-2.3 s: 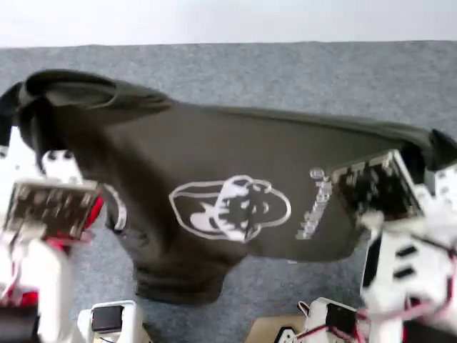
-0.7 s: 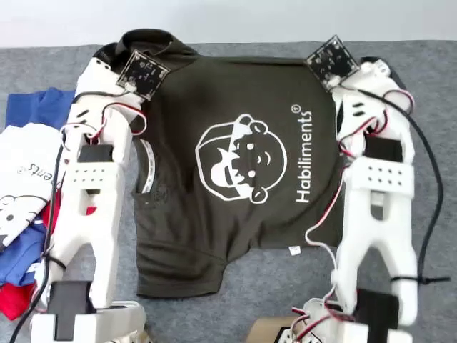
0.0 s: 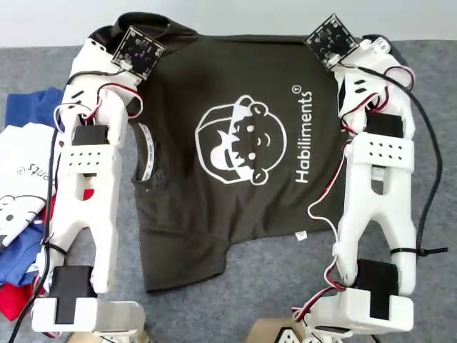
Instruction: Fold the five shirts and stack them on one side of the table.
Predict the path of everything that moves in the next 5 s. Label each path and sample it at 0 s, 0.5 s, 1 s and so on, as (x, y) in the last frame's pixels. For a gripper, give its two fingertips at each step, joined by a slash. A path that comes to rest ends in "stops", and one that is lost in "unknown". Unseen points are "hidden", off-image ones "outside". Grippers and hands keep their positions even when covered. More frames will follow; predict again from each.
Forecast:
dark olive T-shirt: (239, 141) (235, 173) (232, 199) (230, 205) stops
left gripper: (119, 34)/(123, 38) (137, 101)/(141, 104) (141, 164)/(145, 166) (140, 198)/(143, 201) (145, 212)/(149, 218) (144, 211)/(149, 227) (144, 215)/(149, 239) (137, 215)/(145, 239) (127, 215)/(140, 236) (129, 217)/(145, 236) (134, 218)/(151, 235)
right gripper: (366, 44)/(362, 47) (356, 97)/(351, 100) (353, 152)/(348, 154) (351, 183)/(347, 186) (348, 190)/(343, 195) (355, 185)/(345, 196) (365, 182)/(351, 197) (360, 179)/(345, 193) (352, 174)/(335, 186) (362, 181)/(344, 191) (389, 190)/(370, 199)

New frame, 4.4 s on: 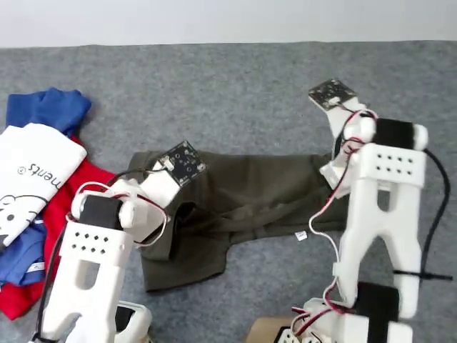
left gripper: (129, 217)/(144, 236) (133, 218)/(150, 235) (143, 210)/(161, 227) (153, 211)/(169, 227) (173, 231)/(181, 239) (187, 257)/(191, 261) (196, 255)/(202, 269) (157, 207)/(170, 221) (139, 185)/(155, 197) (135, 178)/(145, 186) (137, 177)/(143, 181)
right gripper: (357, 179)/(338, 189) (384, 188)/(364, 197) (406, 199)/(384, 206) (413, 204)/(391, 210) stops

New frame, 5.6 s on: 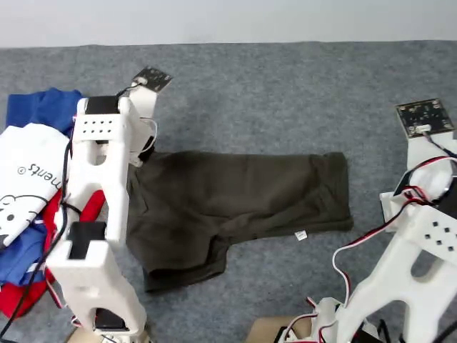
left gripper: (126, 164)/(141, 173) (156, 201)/(172, 214) (179, 240)/(194, 255) (185, 249)/(196, 260) (188, 251)/(195, 258) (195, 249)/(205, 263) (193, 240)/(207, 257) (140, 203)/(160, 214) (51, 195)/(77, 198) (33, 204)/(59, 202) (33, 204)/(59, 202)
right gripper: (413, 204)/(391, 210) (413, 204)/(391, 210) (413, 204)/(391, 210) (413, 204)/(391, 210) (413, 204)/(391, 210) (413, 204)/(391, 210) (413, 204)/(391, 210) (409, 205)/(387, 211) (379, 203)/(358, 208) (323, 185)/(305, 192) (335, 197)/(319, 203)

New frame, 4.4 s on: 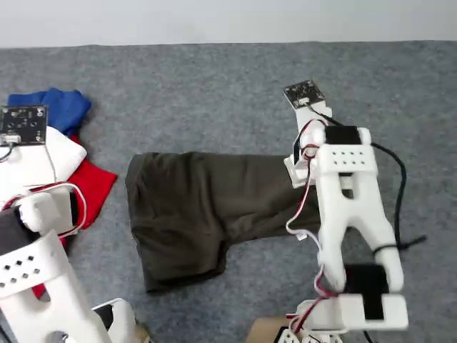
right gripper: (321, 183)/(303, 189) (333, 195)/(316, 201) (328, 199)/(315, 203) (329, 207)/(322, 210) (341, 210)/(331, 214) (347, 208)/(334, 214) (347, 208)/(333, 213) (346, 207)/(332, 213) (339, 198)/(325, 204) (332, 192)/(319, 199) (329, 196)/(322, 200)

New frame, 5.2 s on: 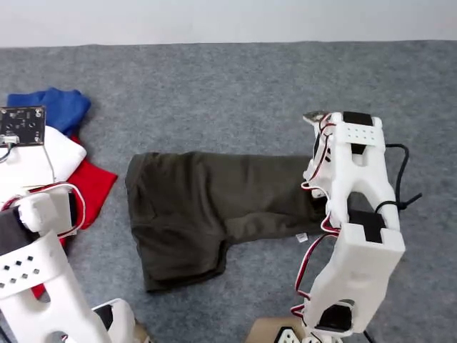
right gripper: (328, 199)/(323, 201) (347, 207)/(342, 209) (366, 216)/(361, 218) (361, 203)/(354, 207) (351, 186)/(340, 191) (342, 172)/(329, 178) (339, 173)/(331, 177) (338, 167)/(334, 169) (338, 155)/(333, 157) (334, 153)/(329, 155) (338, 149)/(327, 154)

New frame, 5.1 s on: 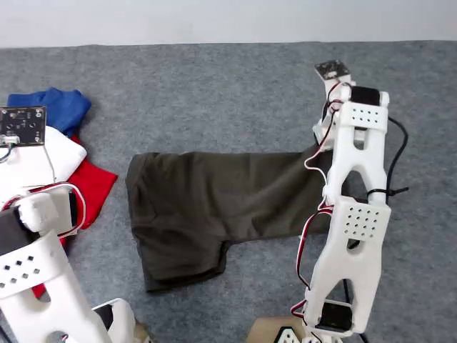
right gripper: (339, 149)/(327, 154) (326, 159)/(313, 166) (313, 169)/(298, 178) (291, 189)/(276, 203) (231, 230)/(225, 248) (214, 256)/(210, 274) (200, 274)/(199, 291) (196, 278)/(196, 294) (196, 282)/(197, 293) (196, 274)/(196, 279) (198, 244)/(198, 249)

